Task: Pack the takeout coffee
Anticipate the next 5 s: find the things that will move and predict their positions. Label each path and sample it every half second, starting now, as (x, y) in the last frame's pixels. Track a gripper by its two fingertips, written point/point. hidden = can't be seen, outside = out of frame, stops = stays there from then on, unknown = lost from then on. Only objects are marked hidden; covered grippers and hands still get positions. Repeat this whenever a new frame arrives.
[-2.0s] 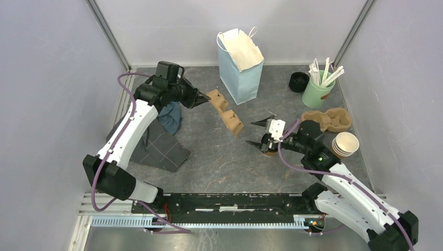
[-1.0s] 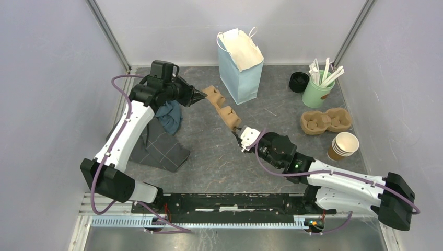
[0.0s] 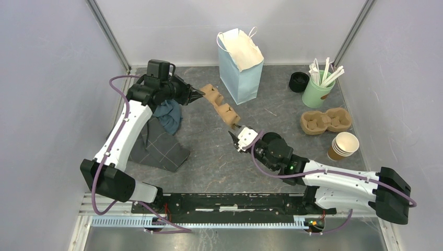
brown pulp cup carrier: (221, 106) (221, 107) (221, 109) (247, 103) (299, 79) (311, 74) (298, 72) (290, 71) (283, 74) (273, 83) (269, 94)
light blue paper bag: (241, 67) (241, 67) (241, 67) (241, 67) (241, 67) (241, 67) (240, 67) (238, 71) (230, 94) (222, 111) (221, 115)
robot's left gripper: (204, 94)/(204, 94) (203, 95)/(203, 95) (200, 102)/(205, 88) (191, 101)/(200, 84) (219, 93)/(233, 81) (218, 58)/(232, 47) (219, 55)/(226, 49) (222, 57)/(222, 57) (223, 73)/(223, 73) (215, 93)/(215, 93) (196, 96)/(207, 90)
robot's right gripper: (228, 131)/(233, 125) (229, 126)/(232, 123) (235, 122)/(235, 122) (257, 116)/(257, 116) (313, 96)/(313, 96) (313, 95)/(313, 95) (307, 89)/(307, 89) (301, 88)/(301, 88) (298, 84)/(298, 84) (293, 91)/(293, 91) (287, 102)/(287, 102)

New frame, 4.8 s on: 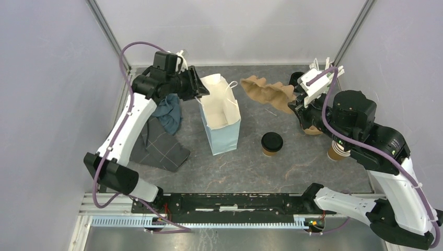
brown pulp cup carrier: (269, 94) (270, 96) (268, 96) (266, 96) (268, 94) (273, 105) (268, 121) (261, 131) (250, 134) (243, 137) (235, 140)
light blue paper bag: (221, 115) (221, 115) (221, 115) (216, 113) (211, 108) (227, 119) (229, 125) (234, 132) (238, 133) (236, 136) (234, 139)
robot's left gripper: (202, 96)/(209, 93) (192, 106)/(207, 95) (197, 111)/(213, 104) (198, 107)/(198, 107) (204, 95)/(204, 95) (221, 111)/(221, 111) (225, 115)/(225, 115) (230, 115)/(230, 115) (234, 119)/(234, 119) (238, 121)/(238, 121) (235, 124)/(235, 124)
robot's right gripper: (289, 102)/(289, 102) (288, 106)/(288, 106) (289, 105)/(289, 105) (288, 105)/(288, 105) (291, 105)/(291, 105) (296, 112)/(296, 112) (291, 125)/(291, 125) (280, 132)/(280, 132) (266, 131)/(266, 131) (254, 135)/(254, 135) (250, 136)/(250, 136)

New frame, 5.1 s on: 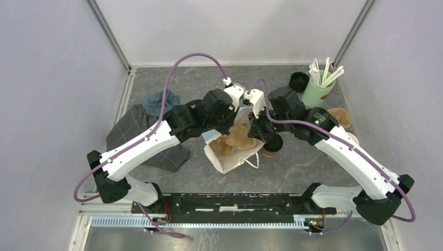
brown pulp cup carrier: (233, 141) (228, 143) (223, 143) (222, 136) (222, 132) (224, 132) (224, 132) (224, 132) (224, 133) (224, 135) (222, 137)
light blue paper bag: (233, 139) (227, 142) (222, 143) (222, 136) stops
robot's left gripper: (233, 124)/(233, 124) (227, 124)/(227, 124) (224, 124)/(224, 124) (220, 119)/(220, 119) (219, 118)/(219, 118) (222, 116)/(222, 116) (223, 117)/(223, 117) (224, 117)/(224, 117) (224, 116)/(224, 116) (223, 116)/(223, 116) (219, 119)/(219, 119)
robot's right gripper: (247, 135)/(247, 135) (240, 137)/(240, 137) (236, 135)/(236, 135) (235, 113)/(243, 106) (239, 119)/(250, 113) (237, 124)/(244, 123) (236, 124)/(243, 123) (234, 124)/(240, 123) (234, 122)/(234, 122) (231, 124)/(231, 124) (230, 126)/(230, 126)

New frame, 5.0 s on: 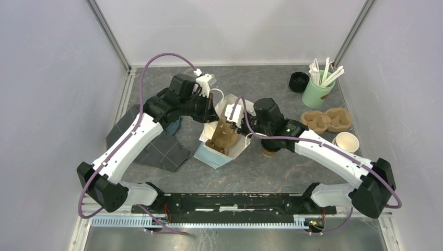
brown pulp cup carrier: (222, 137) (219, 139) (216, 137) (219, 133) (222, 132) (229, 126) (228, 125) (230, 122) (229, 105) (225, 98) (222, 119)
light blue paper bag: (223, 133) (222, 133) (218, 132) (217, 128) (217, 128) (225, 127) (225, 125) (227, 122) (227, 103) (225, 96) (222, 119)
robot's left gripper: (218, 118)/(218, 118) (212, 121)/(212, 121) (205, 122)/(205, 122) (204, 120)/(204, 120) (206, 116)/(206, 116) (213, 114)/(213, 114) (213, 114)/(213, 114) (214, 113)/(214, 113) (212, 91)/(212, 91) (209, 87)/(209, 87) (193, 116)/(209, 109)
robot's right gripper: (230, 127)/(230, 127) (230, 128)/(230, 128) (221, 124)/(221, 124) (224, 115)/(229, 104) (221, 114)/(230, 102) (208, 89)/(227, 78) (240, 102)/(261, 95) (241, 112)/(247, 110) (242, 85)/(242, 85) (241, 83)/(241, 83) (237, 104)/(251, 103)

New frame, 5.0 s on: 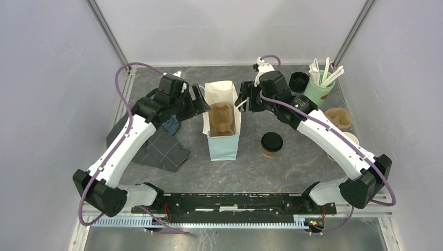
brown pulp cup carrier: (221, 121) (224, 123) (224, 124) (224, 124) (220, 116) (210, 92) (207, 91) (206, 95) (203, 114) (201, 134) (201, 135)
light blue paper bag: (222, 121) (222, 123) (222, 123) (222, 123) (219, 114) (212, 90) (210, 89) (208, 93) (206, 113) (203, 134) (203, 135)
robot's left gripper: (192, 115)/(209, 108) (192, 106)/(207, 101) (194, 96)/(205, 93) (197, 93)/(200, 93) (200, 89)/(200, 89) (189, 49)/(189, 49) (191, 67)/(191, 67) (188, 60)/(188, 60) (182, 57)/(182, 56) (171, 97)/(188, 88) (181, 105)/(197, 98)
robot's right gripper: (237, 103)/(251, 102) (234, 100)/(252, 98) (232, 89)/(251, 89) (231, 107)/(246, 108) (233, 96)/(233, 96) (236, 64)/(236, 64) (235, 76)/(235, 76) (229, 73)/(229, 73) (235, 74)/(236, 75) (228, 97)/(241, 99) (219, 107)/(231, 106)

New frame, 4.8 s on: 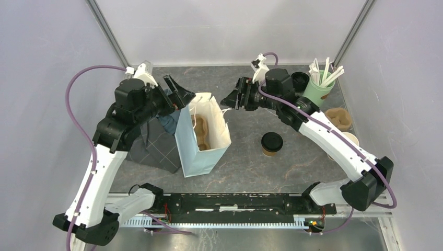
brown pulp cup carrier: (201, 135) (201, 135) (219, 122) (209, 122) hidden hidden hidden (220, 116) (221, 118) (223, 122) (226, 127)
light blue paper bag: (203, 135) (203, 135) (215, 120) (204, 121) (201, 119) (201, 119) (203, 116) (211, 113) (217, 116) (219, 123) (221, 130)
robot's left gripper: (177, 101)/(194, 94) (184, 111)/(201, 105) (195, 90)/(195, 90) (200, 79)/(203, 78) (165, 86)/(188, 81) (158, 119)/(177, 112) (175, 109)/(178, 108) (184, 91)/(184, 91) (192, 116)/(192, 116) (194, 130)/(196, 129) (196, 134)/(196, 134)
robot's right gripper: (221, 102)/(232, 103) (221, 108)/(230, 106) (225, 95)/(225, 95) (227, 112)/(230, 110) (236, 88)/(255, 80) (223, 92)/(238, 87) (223, 98)/(228, 96) (239, 93)/(240, 92) (241, 113)/(248, 110) (243, 123)/(249, 120) (248, 126)/(262, 118)

